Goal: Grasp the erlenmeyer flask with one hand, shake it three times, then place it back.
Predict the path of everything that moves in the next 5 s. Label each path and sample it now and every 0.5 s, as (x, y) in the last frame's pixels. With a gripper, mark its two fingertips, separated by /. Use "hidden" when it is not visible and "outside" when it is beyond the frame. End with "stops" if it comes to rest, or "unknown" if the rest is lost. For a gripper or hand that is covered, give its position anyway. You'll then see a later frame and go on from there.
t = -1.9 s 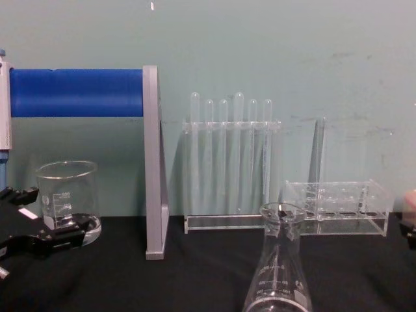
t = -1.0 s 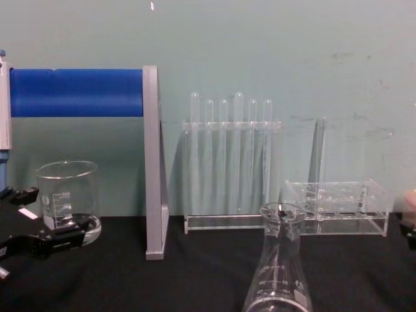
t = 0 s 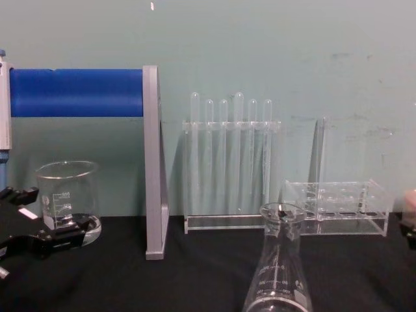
robot's right gripper: (405, 224)/outside (405, 224)/outside (396, 222)/outside (360, 247)/(402, 223) (315, 263)/(352, 232) (277, 250)/(315, 221) (250, 239)/(289, 213) (243, 241)/(282, 215) (244, 241)/(283, 215) (250, 235)/(276, 219) (255, 232)/(273, 221)

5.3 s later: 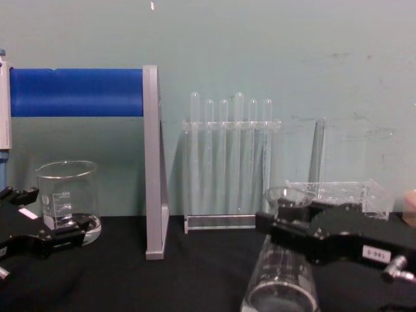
glass erlenmeyer flask: (283, 268) (292, 236) (282, 228) (248, 244) (206, 267) (260, 237) (331, 208) (378, 195) (347, 201) (282, 220) (239, 236)
robot's right gripper: (260, 216)/(278, 205) (274, 172)/(293, 163) (269, 169)/(289, 160) (212, 187)/(234, 176) (174, 206)/(198, 191) (220, 186)/(242, 174) (313, 155)/(333, 147) (371, 144)/(392, 137) (338, 145)/(359, 138) (246, 163)/(267, 153) (202, 182)/(224, 169)

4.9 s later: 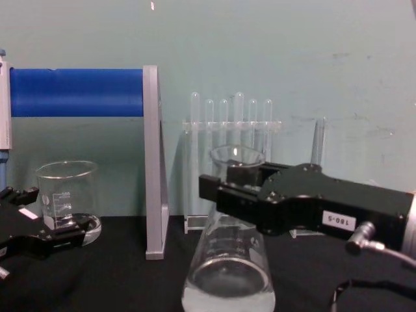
glass erlenmeyer flask: (231, 240) (268, 218) (346, 183) (384, 174) (374, 180) (318, 199) (256, 234) (236, 252) (274, 231) (338, 199) (387, 183)
robot's right gripper: (205, 179)/(227, 167) (244, 162)/(264, 152) (329, 129)/(349, 123) (383, 122)/(404, 118) (364, 126)/(385, 121) (302, 141)/(322, 134) (226, 174)/(246, 162) (197, 196)/(218, 181) (239, 176)/(259, 164) (323, 142)/(342, 135) (378, 130)/(399, 125)

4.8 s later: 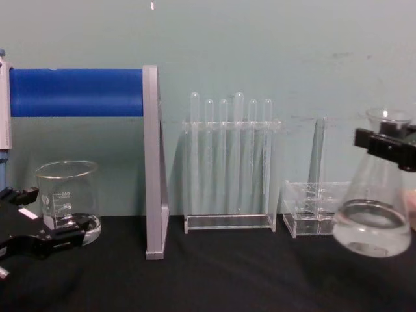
glass erlenmeyer flask: (377, 185) (402, 181) (366, 189) (329, 198) (321, 203) (322, 228) (319, 244) (317, 261) (316, 272) (317, 273) (317, 275)
robot's right gripper: (360, 133)/(380, 127) (388, 130)/(409, 125) (362, 132)/(383, 126) (314, 143)/(334, 137) (304, 148)/(324, 142) (304, 171)/(324, 164) (298, 204)/(318, 197) (296, 217)/(315, 209) (294, 222)/(313, 214) (294, 225)/(314, 217) (290, 226)/(317, 214)

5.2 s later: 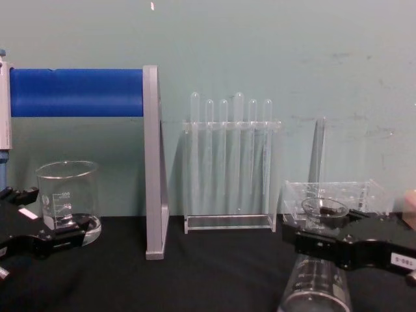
robot's right gripper: (286, 227)/(321, 212) (283, 230)/(326, 211) (301, 234)/(342, 215) (339, 254)/(378, 228) (380, 229)/outside (391, 204)/outside (381, 213)/outside stops

